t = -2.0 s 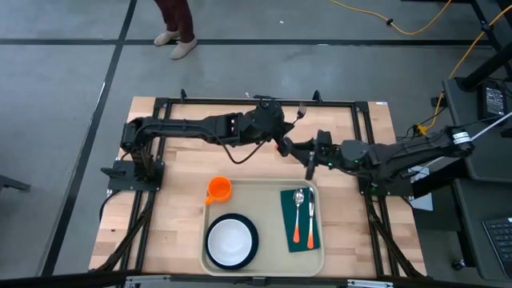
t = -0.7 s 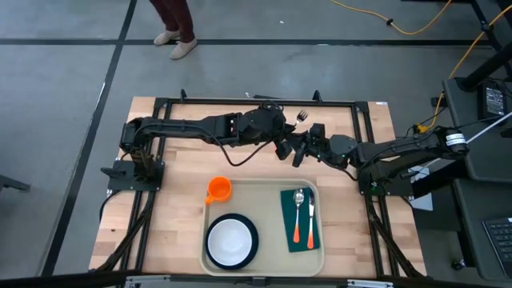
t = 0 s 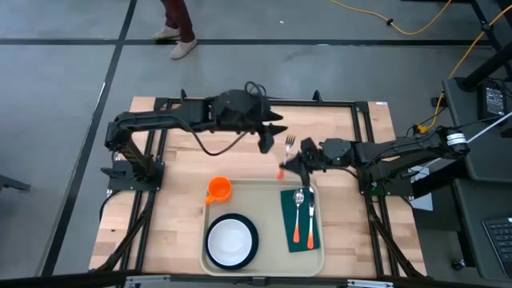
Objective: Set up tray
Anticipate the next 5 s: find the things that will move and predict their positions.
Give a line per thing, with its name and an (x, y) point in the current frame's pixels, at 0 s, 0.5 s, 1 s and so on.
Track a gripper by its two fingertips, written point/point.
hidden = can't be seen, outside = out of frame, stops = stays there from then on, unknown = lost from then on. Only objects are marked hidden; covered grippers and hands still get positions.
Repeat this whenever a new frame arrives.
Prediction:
fork with orange handle: (286, 158) (295, 194) (292, 216) (290, 218) (290, 219) (290, 226) (292, 225) (295, 187) (293, 175) stops
robot's left gripper: (285, 120)/(288, 130) (274, 132)/(277, 140) (274, 140)/(275, 147) (274, 147)/(276, 154) (278, 145)/(279, 153) (278, 145)/(280, 153) (278, 148)/(279, 155) (283, 158)/(284, 166) (300, 167)/(300, 175) (303, 166)/(303, 169) (299, 172)/(299, 176)
robot's right gripper: (279, 164)/(279, 163) (292, 204)/(292, 203) (290, 220)/(290, 220) (285, 226)/(286, 226) (288, 225)/(288, 225) (287, 231)/(287, 231) (289, 231)/(290, 231) (290, 198)/(290, 198) (286, 182)/(286, 182) stops

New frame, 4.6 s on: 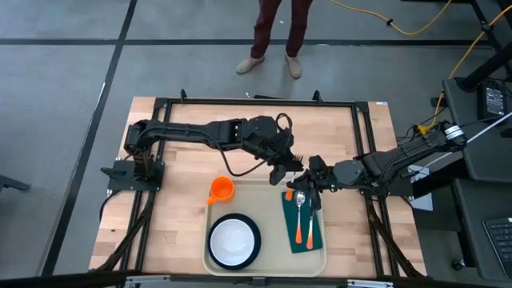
fork with orange handle: (294, 178) (294, 179) (295, 181) (295, 182) (294, 183) (290, 185) (276, 190) (285, 190) (291, 205) (293, 219) (291, 224)
robot's left gripper: (303, 167)/(303, 170) (299, 172)/(299, 176) (298, 160)/(299, 166) (297, 158)/(298, 161) (298, 159)/(298, 159) (289, 157)/(289, 157) (279, 165)/(279, 165) (298, 183)/(298, 183) (299, 191)/(299, 191) (293, 193)/(293, 193) (293, 199)/(293, 199)
robot's right gripper: (287, 185)/(287, 184) (287, 185)/(287, 185) (291, 191)/(291, 191) (291, 191)/(291, 191) (290, 193)/(290, 191) (294, 194)/(295, 190) (315, 193)/(319, 187) (332, 186)/(338, 180) (341, 185)/(346, 177) (343, 179)/(348, 171) (344, 178)/(348, 171)

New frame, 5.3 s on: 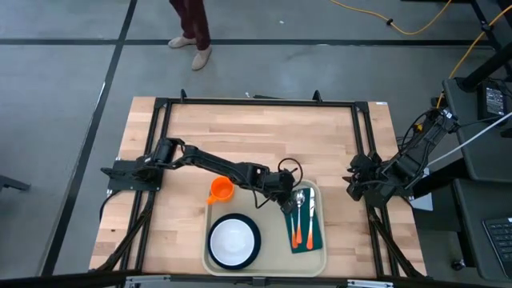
robot's left gripper: (292, 198)/(292, 198) (289, 198)/(289, 198) (291, 198)/(291, 198) (292, 196)/(292, 196) (291, 195)/(292, 196) (289, 194)/(292, 196) (299, 175)/(301, 179) (268, 125)/(268, 130) (203, 109)/(203, 115) (201, 129)/(198, 134) (210, 149)/(208, 154)
robot's right gripper: (343, 178)/(348, 171) (343, 178)/(348, 171) (343, 178)/(348, 171) (343, 179)/(348, 172) (344, 179)/(348, 172) (344, 180)/(348, 172) (343, 179)/(347, 171) (337, 164)/(342, 156) (352, 116)/(361, 110) (366, 114)/(373, 110) (357, 118)/(364, 114)

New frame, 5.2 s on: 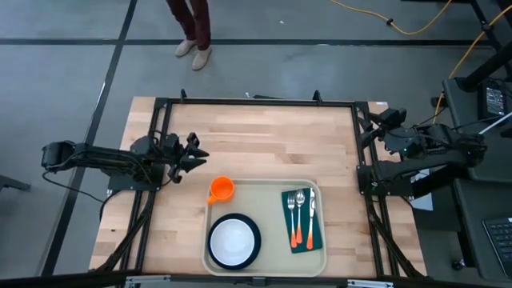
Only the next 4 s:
robot's left gripper: (210, 154)/(207, 159) (212, 158)/(210, 163) (187, 152)/(184, 158) (179, 150)/(175, 156) stops
robot's right gripper: (357, 118)/(364, 114) (357, 119)/(364, 113) (339, 127)/(345, 121) (322, 152)/(323, 145) (316, 163)/(315, 159) (319, 164)/(319, 157) stops

